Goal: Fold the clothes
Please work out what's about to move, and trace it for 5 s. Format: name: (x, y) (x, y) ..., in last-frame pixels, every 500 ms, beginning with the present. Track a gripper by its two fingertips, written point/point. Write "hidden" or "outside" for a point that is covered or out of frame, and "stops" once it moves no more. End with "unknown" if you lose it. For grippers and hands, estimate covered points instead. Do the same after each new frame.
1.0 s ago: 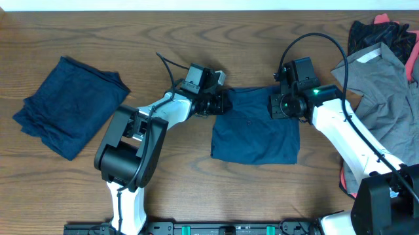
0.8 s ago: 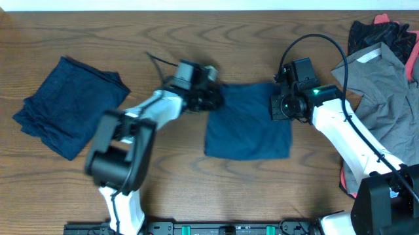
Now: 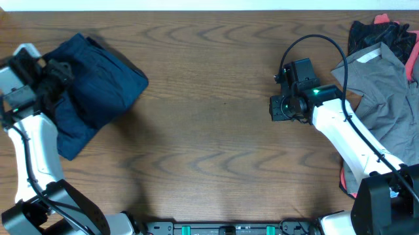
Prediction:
folded navy blue garment: (100, 82) (91, 90) (84, 97) (81, 99) stops
robot's left gripper: (62, 67)/(63, 66) (40, 77)/(40, 76) (27, 103)/(44, 77) (110, 84)/(132, 69) (134, 150)/(164, 139) (133, 138)/(166, 136) (128, 142)/(162, 142) stops
robot's right gripper: (271, 110)/(283, 110) (272, 110)/(285, 109) (272, 110)/(285, 110) (265, 101)/(288, 102) (297, 131)/(327, 141) (306, 123)/(340, 130) (319, 137)/(356, 143) (315, 150)/(352, 157) (305, 141)/(341, 139) (299, 134)/(336, 128) (299, 134)/(336, 128)

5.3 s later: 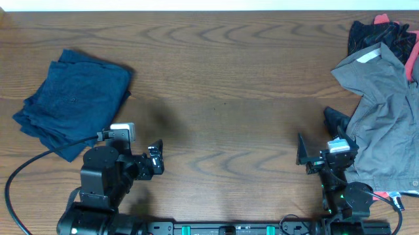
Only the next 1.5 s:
robot's left gripper: (128, 142)/(162, 142) (119, 147)/(154, 145) (112, 145)/(146, 142) (111, 134)/(145, 133)

